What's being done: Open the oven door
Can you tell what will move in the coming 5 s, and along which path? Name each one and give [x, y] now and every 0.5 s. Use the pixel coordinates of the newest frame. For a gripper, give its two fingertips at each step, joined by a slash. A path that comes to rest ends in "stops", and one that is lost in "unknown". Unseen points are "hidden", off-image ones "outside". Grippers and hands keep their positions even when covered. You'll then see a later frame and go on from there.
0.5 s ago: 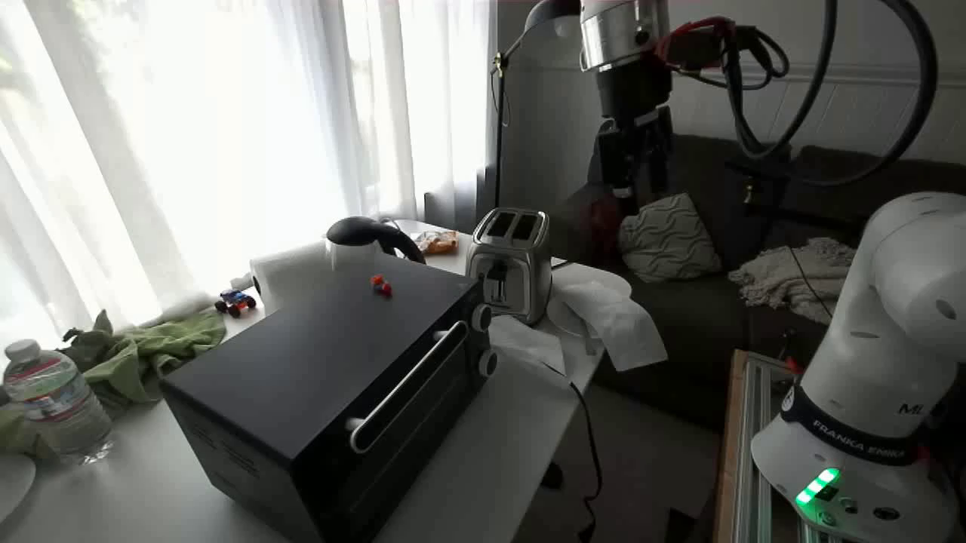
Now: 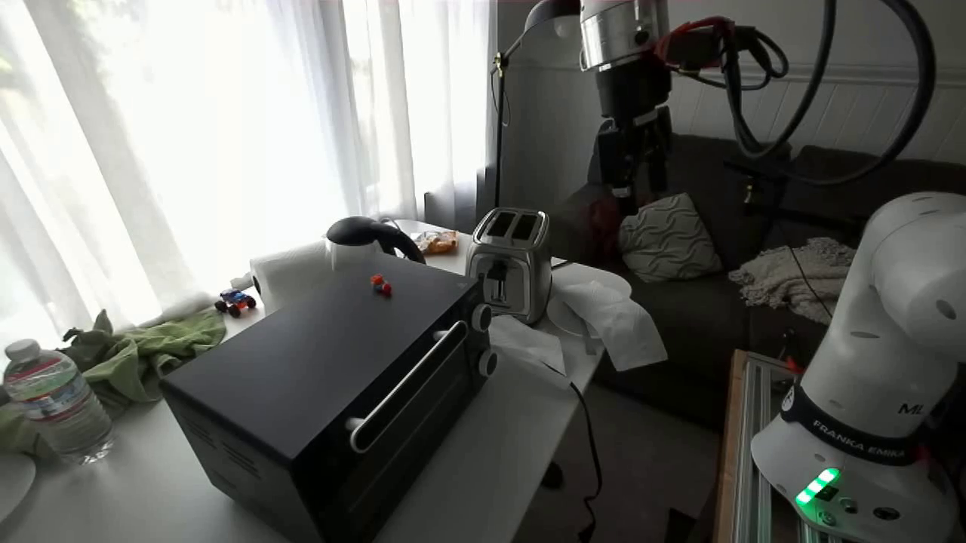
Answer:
gripper: [658, 190]/[630, 213] [550, 229]/[515, 239] [519, 250]/[485, 259] [511, 265]/[474, 280] [482, 293]/[430, 309] [481, 296]/[428, 312] [481, 296]/[428, 312] [490, 320]/[430, 337] [498, 334]/[430, 345] [493, 344]/[426, 352] [493, 351]/[426, 364]

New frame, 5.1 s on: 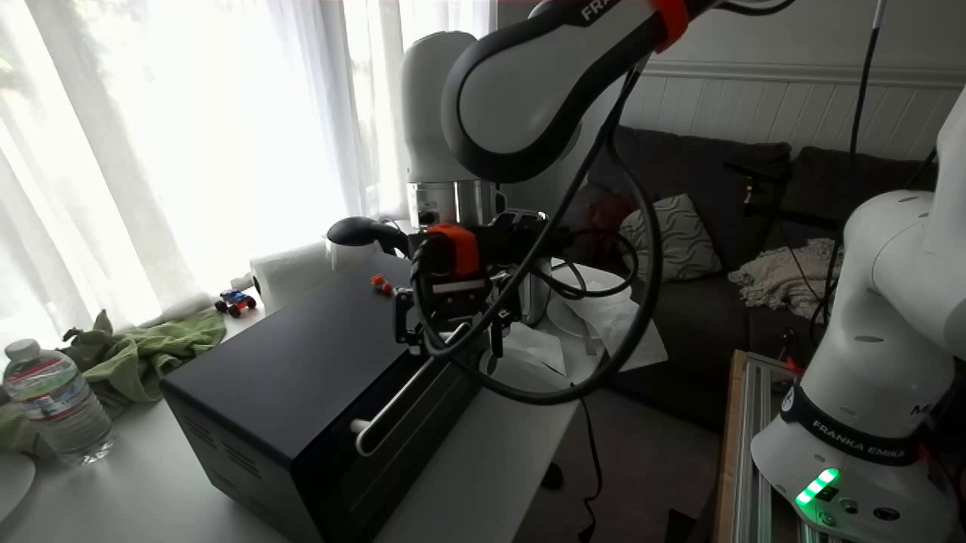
oven door with silver handle: [406, 427] [412, 432] [418, 437] [424, 442] [426, 446] [420, 451] [423, 454] [443, 470] [471, 494] [491, 510] [491, 510]
gripper: [495, 353]/[428, 367] [528, 359]/[467, 387] [523, 355]/[464, 386] [517, 348]/[468, 389] [521, 355]/[470, 395] [527, 374]/[462, 405] [538, 387]/[464, 408] [587, 407]/[507, 430] [630, 409]/[551, 438] [649, 403]/[568, 441] [637, 356]/[561, 392]

